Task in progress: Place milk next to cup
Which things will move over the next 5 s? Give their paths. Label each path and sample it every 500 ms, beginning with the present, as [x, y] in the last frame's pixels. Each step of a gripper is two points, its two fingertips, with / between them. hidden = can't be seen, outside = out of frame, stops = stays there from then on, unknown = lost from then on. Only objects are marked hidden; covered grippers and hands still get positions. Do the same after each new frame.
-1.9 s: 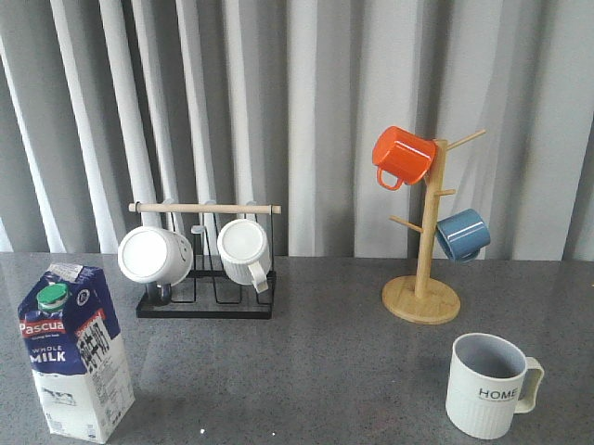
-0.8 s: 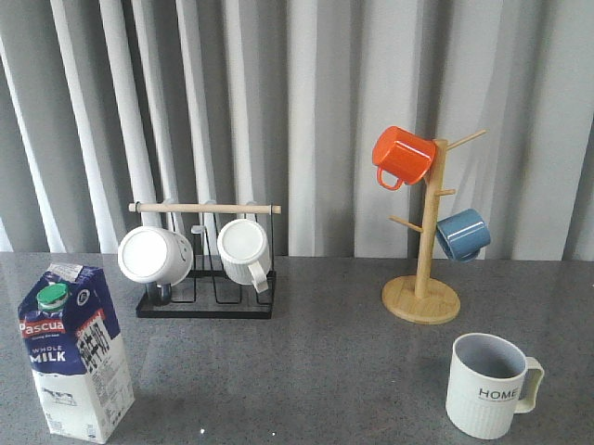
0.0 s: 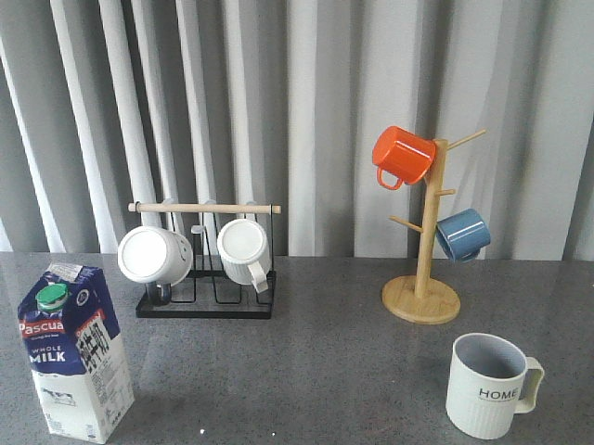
robot's right gripper: outside outside outside outside outside outside [581, 414]/outside [561, 419]/outside [553, 416]/outside [538, 401]/[582, 394] [523, 380]/[528, 378]

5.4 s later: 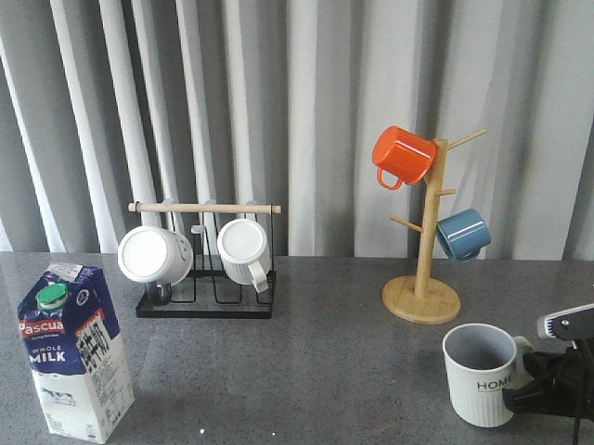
white HOME mug: [484, 375] [428, 333] [341, 392] [341, 407] stops
robot's left gripper: outside outside outside outside outside outside outside outside outside [13, 225]/[67, 233] [28, 268]/[78, 275]
robot's right gripper: [531, 370]/[533, 369] [483, 318]/[484, 318] [386, 367]/[388, 367] [382, 392]/[390, 387] [397, 354]/[424, 342] [512, 306]/[542, 295] [561, 433]/[561, 433] outside outside outside outside

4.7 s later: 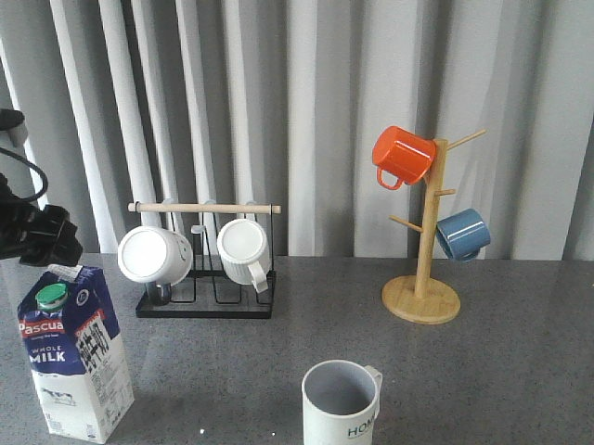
blue and white milk carton: [76, 353] [76, 353] [75, 353] [146, 346] [217, 338] [235, 337] [235, 349] [235, 361] [248, 363] [243, 368] [243, 368]
robot's left gripper: [15, 246]/[68, 253] [37, 294]/[86, 301] [54, 324]/[82, 327] [193, 282]/[216, 286] [212, 306]/[236, 311] [214, 305]/[239, 310] [214, 310]/[238, 315] [217, 334]/[241, 339] [217, 332]/[252, 338] [209, 320]/[249, 328] [156, 263]/[200, 274]

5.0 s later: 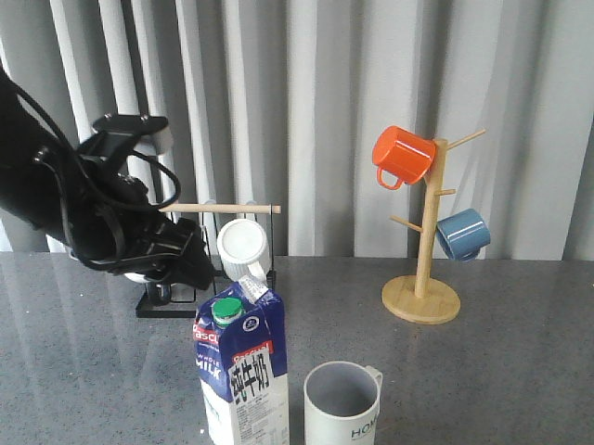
robot's left gripper: [156, 262]/[199, 274] [70, 178]/[73, 178] outside outside outside outside stops

